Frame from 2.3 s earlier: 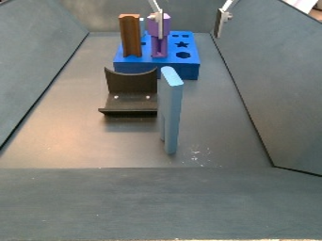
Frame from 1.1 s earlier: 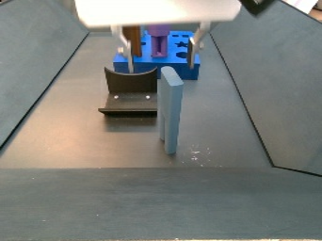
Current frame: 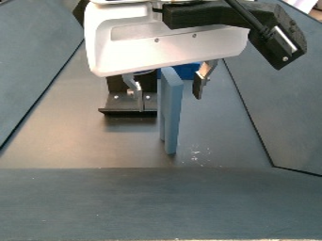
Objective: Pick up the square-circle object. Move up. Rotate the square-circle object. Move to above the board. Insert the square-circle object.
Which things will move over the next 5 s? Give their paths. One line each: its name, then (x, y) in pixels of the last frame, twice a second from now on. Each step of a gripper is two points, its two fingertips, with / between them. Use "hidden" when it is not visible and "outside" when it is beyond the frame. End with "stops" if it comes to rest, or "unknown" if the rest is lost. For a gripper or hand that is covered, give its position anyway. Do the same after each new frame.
light blue square-circle peg: (170, 109) (172, 107) (175, 104) (176, 88) (185, 61) (201, 31) (207, 20) (208, 19) (208, 31) (204, 54) (202, 68)
gripper: (145, 107)/(193, 97) (160, 103)/(182, 98) (162, 98)/(184, 94) (162, 80)/(185, 76) (170, 54)/(193, 50) (197, 10)/(218, 8) outside outside (199, 11)/(220, 11) (195, 42)/(214, 42) (182, 59)/(220, 59)

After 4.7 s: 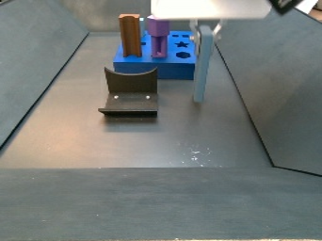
light blue square-circle peg: (203, 63) (202, 70) (202, 70) (202, 70) (202, 70) (202, 70) (202, 70) (202, 70) (202, 71) (203, 58) (203, 36)
gripper: (194, 53)/(212, 53) (182, 52)/(221, 52) (185, 21)/(229, 22) (186, 19)/(230, 25) (189, 17)/(228, 27) (194, 16)/(223, 29) (200, 16)/(217, 30) (204, 19)/(213, 34) (200, 44)/(208, 61) (200, 49)/(203, 57) (204, 14)/(207, 23)

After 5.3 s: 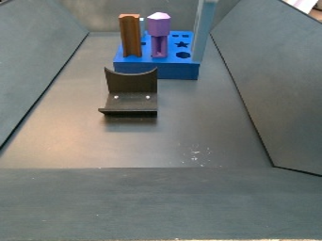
light blue square-circle peg: (203, 23) (199, 9) (193, 0) (188, 0) hidden hidden hidden hidden (177, 1) (181, 5) (184, 7)

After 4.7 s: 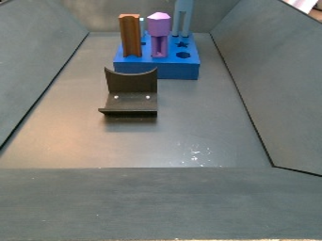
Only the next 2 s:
light blue square-circle peg: (184, 7) (184, 7) (184, 8) (184, 11) (183, 16)
gripper: outside outside outside outside (176, 13)/(188, 13)

